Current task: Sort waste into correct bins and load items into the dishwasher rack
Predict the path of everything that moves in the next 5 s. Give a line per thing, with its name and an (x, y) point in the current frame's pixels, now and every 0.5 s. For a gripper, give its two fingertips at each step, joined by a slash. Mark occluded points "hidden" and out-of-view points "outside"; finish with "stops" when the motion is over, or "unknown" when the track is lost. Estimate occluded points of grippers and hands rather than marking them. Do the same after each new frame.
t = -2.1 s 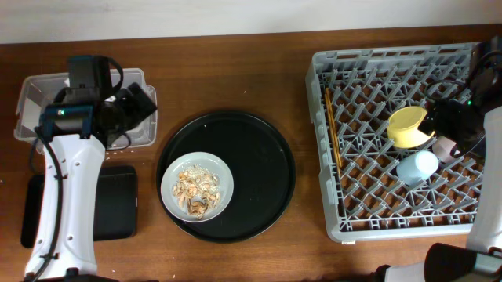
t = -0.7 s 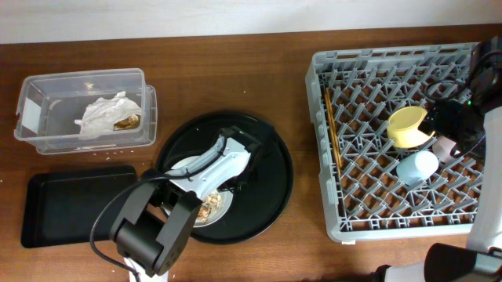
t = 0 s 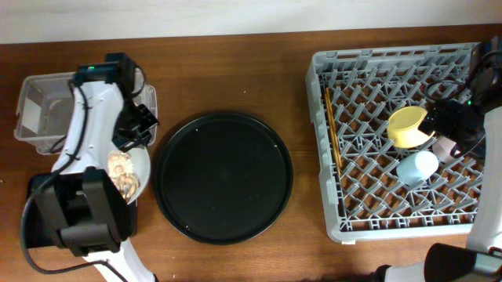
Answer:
pale grey plate: (118, 172) (105, 168) (97, 166) (99, 165) (115, 176) (203, 166) (231, 177) (231, 177) (232, 175) (268, 151) (356, 94)
beige food scraps: (118, 175) (98, 178) (90, 196) (92, 205) stops
robot's left gripper: (148, 145)/(148, 145) (117, 135)/(117, 135) (91, 134)/(91, 134) (82, 140)/(82, 140) (85, 148)/(85, 148) (251, 157)/(251, 157) (208, 134)/(231, 132) (79, 153)/(112, 123) stops
robot's right gripper: (431, 134)/(477, 158) (431, 134)/(477, 158) (431, 134)/(477, 158) (431, 134)/(477, 159) (431, 134)/(477, 159) (431, 134)/(477, 159) (431, 134)/(477, 159) (300, 120)/(337, 127) (253, 167)/(267, 166) (283, 158)/(284, 158) (405, 112)/(405, 112)

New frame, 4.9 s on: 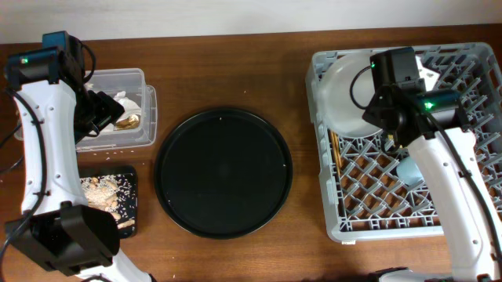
pale grey plate: (358, 95) (351, 92) (349, 103) (346, 104) (343, 102) stops
robot's left gripper: (79, 153)/(112, 122) (79, 153)/(112, 122) (79, 153)/(112, 122) (79, 153)/(112, 122) (79, 152)/(112, 122) (79, 152)/(112, 122) (78, 152)/(112, 121) (78, 152)/(112, 121) (78, 152)/(112, 121) (78, 152)/(112, 121) (121, 179)/(153, 161)
robot's right gripper: (391, 114)/(391, 114) (384, 108)/(384, 108) (372, 106)/(377, 108) (374, 104)/(374, 104) (386, 179)/(388, 180) (352, 172)/(388, 185) (347, 182)/(384, 178) (349, 171)/(388, 168) (353, 170)/(394, 168) stops

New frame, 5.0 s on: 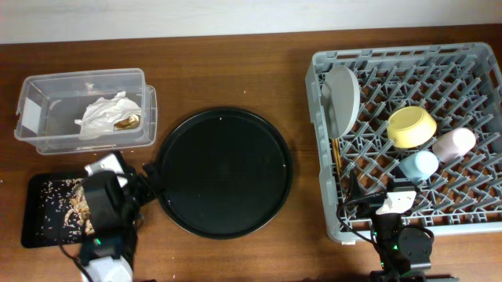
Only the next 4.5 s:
robot's left gripper: (121, 179)/(153, 161) (126, 188)/(161, 180) (126, 182)/(168, 181) (119, 182)/(163, 179) stops

